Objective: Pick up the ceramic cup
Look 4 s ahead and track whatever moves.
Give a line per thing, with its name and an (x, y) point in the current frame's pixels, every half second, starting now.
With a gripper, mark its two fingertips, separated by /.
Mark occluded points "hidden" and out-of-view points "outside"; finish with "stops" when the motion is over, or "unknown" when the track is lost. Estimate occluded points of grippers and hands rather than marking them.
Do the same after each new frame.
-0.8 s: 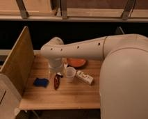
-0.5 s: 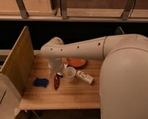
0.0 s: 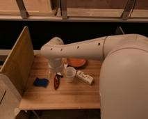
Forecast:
robot's right gripper: (51, 78)/(66, 76) (51, 78)/(66, 76) (51, 78)/(66, 76) (56, 77)/(70, 75) (63, 74)/(76, 73) (56, 75)/(69, 73) (55, 79)/(67, 74) (63, 76)/(68, 75) (66, 73)/(67, 73)

